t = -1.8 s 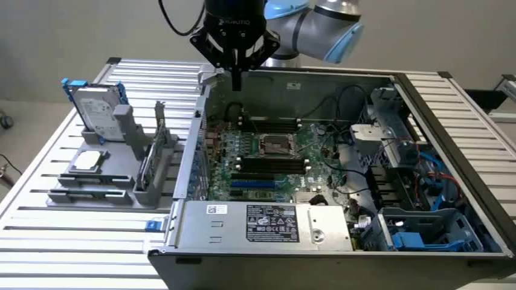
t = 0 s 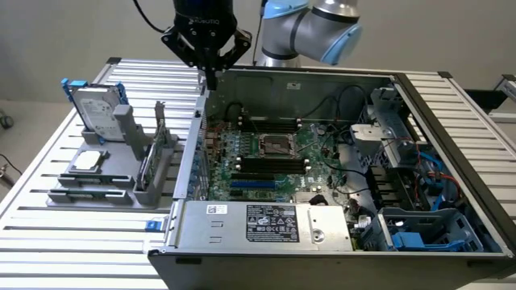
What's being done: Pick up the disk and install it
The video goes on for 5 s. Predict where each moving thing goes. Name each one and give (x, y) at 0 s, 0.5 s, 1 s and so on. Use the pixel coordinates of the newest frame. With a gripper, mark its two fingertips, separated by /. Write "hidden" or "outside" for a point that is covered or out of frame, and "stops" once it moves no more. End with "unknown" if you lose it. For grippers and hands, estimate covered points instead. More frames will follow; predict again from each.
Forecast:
gripper: (214, 91)/(213, 91) (200, 91)/(199, 91) (186, 91)/(186, 91) (174, 92)/(174, 92) (162, 92)/(162, 92) (151, 90)/(151, 90) (140, 88)/(140, 88) (129, 87)/(129, 87) (119, 84)/(119, 84) (109, 82)/(109, 82) (99, 80)/(99, 80)

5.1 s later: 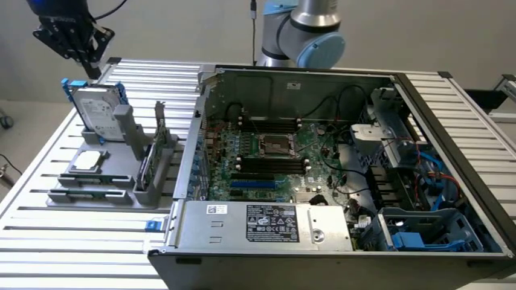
gripper: (97, 80)/(97, 80) (87, 77)/(87, 77) (85, 77)/(84, 77) stops

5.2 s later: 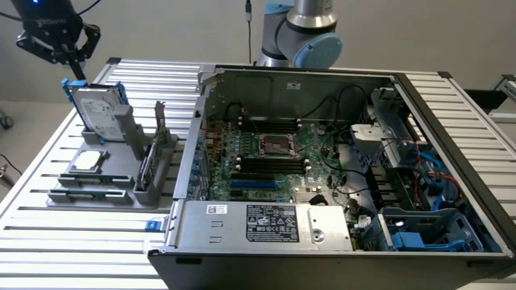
gripper: (84, 80)/(84, 80) (84, 81)/(84, 81) (84, 82)/(84, 82) (82, 79)/(82, 79) (79, 73)/(78, 73) (77, 71)/(77, 71) (77, 71)/(76, 71) (77, 72)/(76, 72) (77, 73)/(77, 74) stops

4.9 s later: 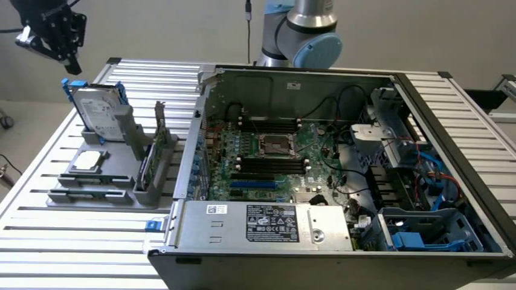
gripper: (78, 76)/(77, 76) (78, 78)/(78, 78) (79, 80)/(79, 80) (79, 81)/(79, 81) (78, 80)/(78, 81) (78, 80)/(78, 81) (78, 80)/(78, 81) (79, 78)/(76, 83) (81, 73)/(74, 86) (84, 75)/(74, 91) (86, 79)/(76, 94)

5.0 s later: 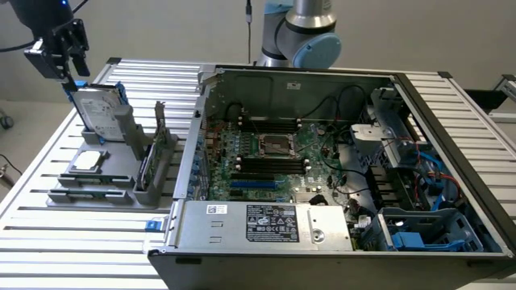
gripper: (86, 79)/(76, 94) (85, 82)/(74, 97) (87, 86)/(76, 101) (89, 88)/(79, 103) (92, 90)/(81, 105) (93, 91)/(83, 107) stops

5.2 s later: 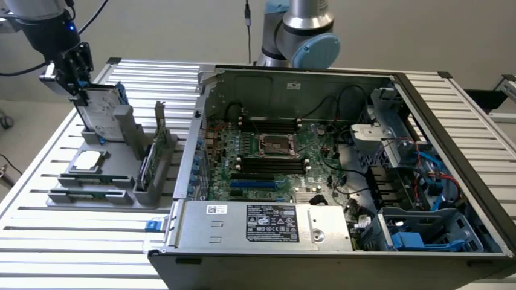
hard disk in blue caddy: (99, 111) (100, 111) (100, 110) (100, 110) (100, 111) (99, 111) (99, 111) (99, 110) (98, 108) (95, 105) (93, 101)
gripper: (91, 97)/(85, 108) (91, 97)/(85, 107) (91, 99)/(86, 106) (90, 100)/(86, 107) (89, 101)/(85, 108) (89, 101)/(85, 108) (89, 101)/(85, 108) (89, 101)/(85, 108) (88, 98)/(84, 105) (86, 95)/(82, 102) (83, 89)/(79, 96)

